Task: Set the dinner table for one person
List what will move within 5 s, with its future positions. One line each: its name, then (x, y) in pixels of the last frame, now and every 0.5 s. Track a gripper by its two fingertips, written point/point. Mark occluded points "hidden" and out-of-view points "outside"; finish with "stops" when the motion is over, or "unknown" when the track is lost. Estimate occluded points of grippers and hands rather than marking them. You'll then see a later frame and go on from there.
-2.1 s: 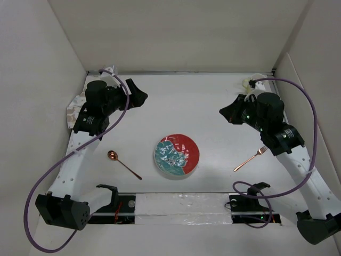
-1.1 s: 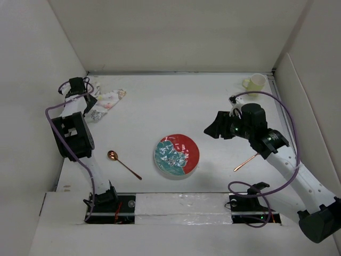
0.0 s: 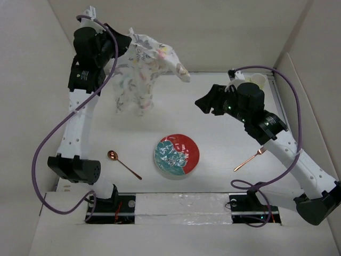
animal-print cloth placemat: (143, 70) (152, 94) (174, 88) (194, 98) (196, 99) (196, 99) (196, 99) (193, 99) (183, 101) (182, 108) (182, 108)
robot's left gripper: (129, 38)/(130, 37) (140, 45)/(141, 44) (198, 73)/(199, 73) (180, 82)/(184, 81) (160, 103)/(169, 101) (166, 97)/(171, 95) (161, 97)/(168, 95) (164, 97)/(165, 97) (135, 87)/(136, 86) (136, 102)/(137, 102) (136, 112)/(143, 109)
robot's right gripper: (195, 101)/(205, 101) (194, 95)/(206, 97) (201, 109)/(204, 110) (209, 113)/(209, 113) (195, 114)/(205, 116) (189, 118)/(196, 119) (191, 116)/(198, 117) (197, 117)/(197, 117) (213, 87)/(213, 87) (221, 102)/(227, 108) (221, 120)/(227, 124)

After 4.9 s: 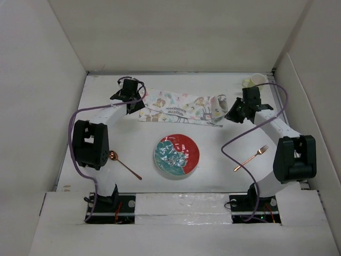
robot's left gripper: (136, 109)/(141, 107) (135, 118)/(142, 115) (135, 122)/(142, 120) (138, 118)/(139, 118) (134, 117)/(135, 117) (131, 122)/(139, 119) (133, 121)/(140, 118) (134, 119)/(141, 116) (137, 115)/(138, 114) (136, 114)/(137, 114) (131, 100)/(132, 99)
robot's right gripper: (225, 117)/(226, 118) (219, 124)/(225, 128) (218, 122)/(220, 123) (216, 130)/(216, 130) (220, 127)/(220, 127) (206, 127)/(210, 128) (204, 130)/(208, 131) (208, 130)/(209, 130) (208, 129)/(208, 129) (215, 116)/(215, 116) (233, 108)/(233, 108)

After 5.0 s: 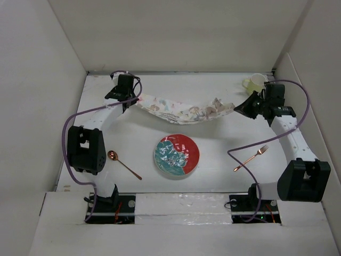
animal-print cloth placemat: (184, 111) (186, 111) (184, 78) (181, 81) (175, 77) (179, 99) (180, 86) (178, 84) (179, 77) (178, 88) (178, 101)
robot's left gripper: (131, 101)/(132, 100) (130, 90)/(131, 90) (104, 32)/(105, 31) (116, 28)/(117, 27) (119, 70)/(119, 70) (126, 113)/(127, 112) (104, 52)/(105, 51) (115, 57)/(116, 57) (109, 50)/(110, 50) (124, 113)/(125, 113) (124, 127)/(125, 126)
robot's right gripper: (234, 109)/(234, 109) (238, 105)/(238, 105) (265, 59)/(265, 59) (250, 43)/(250, 43) (236, 68)/(236, 68) (226, 117)/(226, 117) (253, 64)/(253, 64) (242, 62)/(242, 62) (247, 52)/(247, 52) (231, 111)/(231, 111) (230, 126)/(230, 126)

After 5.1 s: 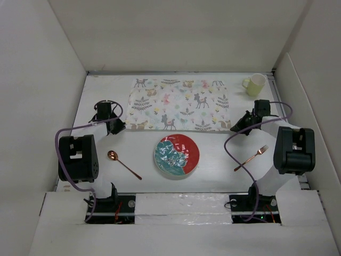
red and teal plate: (177, 155) (177, 155) (177, 155) (176, 154) (175, 147) (184, 112) (183, 103) (181, 105) stops
robot's left gripper: (123, 128)/(124, 127) (122, 136)/(125, 134) (123, 108)/(124, 107) (142, 105)/(148, 104) (141, 104)/(147, 103) (141, 93)/(148, 91) (146, 108)/(147, 108) (149, 107)/(150, 106) (147, 108)/(151, 107) (143, 112)/(147, 112) (143, 114)/(148, 114)
robot's right gripper: (231, 129)/(231, 129) (231, 132)/(232, 133) (218, 136)/(218, 136) (192, 156)/(198, 159) (190, 155)/(190, 155) (200, 113)/(200, 113) (195, 108)/(195, 108) (191, 108)/(191, 109) (203, 103)/(205, 105) (265, 63)/(268, 67) (260, 83)/(265, 89)

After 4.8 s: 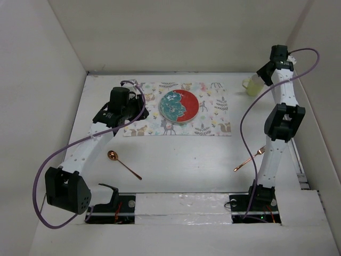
light green mug: (255, 85) (251, 85) (234, 79) (220, 80) (216, 85) stops
copper fork: (251, 158) (251, 158) (251, 158) (251, 158) (251, 158) (251, 158) (251, 158) (251, 158) (251, 158) (250, 156) (244, 146)
robot's left gripper: (143, 113)/(148, 113) (143, 115)/(148, 114) (144, 115)/(149, 115) (144, 115)/(149, 115) (145, 117)/(150, 116) (147, 116)/(150, 116) (152, 117)/(153, 117) (155, 118)/(157, 118) (152, 116)/(155, 116) (151, 113)/(154, 113) (151, 113)/(153, 113)
robot's right gripper: (262, 76)/(267, 82) (262, 88)/(262, 88) (241, 80)/(241, 80) (231, 80)/(231, 80) (225, 84)/(227, 85) (234, 87)/(234, 87) (255, 140)/(258, 146) (255, 150)/(258, 155) (255, 151)/(258, 155) (251, 157)/(253, 160) (244, 147)/(244, 148)

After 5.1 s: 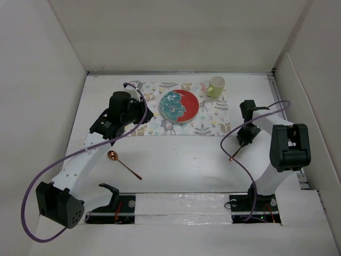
copper fork: (243, 145) (242, 143) (232, 133) (185, 100) (158, 105) (152, 113) stops
copper spoon: (123, 164) (123, 164) (123, 164) (123, 164) (123, 164) (123, 164) (123, 164) (123, 164) (124, 164) (147, 143) (170, 122)
robot's left gripper: (150, 114)/(153, 114) (147, 115)/(149, 115) (143, 116)/(146, 116) (135, 109)/(137, 109) (133, 119)/(135, 118) (131, 124)/(134, 123) (131, 126)/(133, 125) (119, 106)/(122, 105) (104, 101)/(111, 98) (105, 104)/(112, 102) (112, 104)/(118, 102)
robot's right gripper: (242, 144)/(244, 146) (242, 143)/(244, 144) (242, 135)/(242, 135) (183, 95)/(183, 95) (157, 103)/(157, 103) (152, 111)/(152, 111) (149, 111)/(153, 112) (136, 126)/(139, 125) (126, 166)/(132, 161) (124, 168)/(125, 166) (142, 153)/(142, 153)

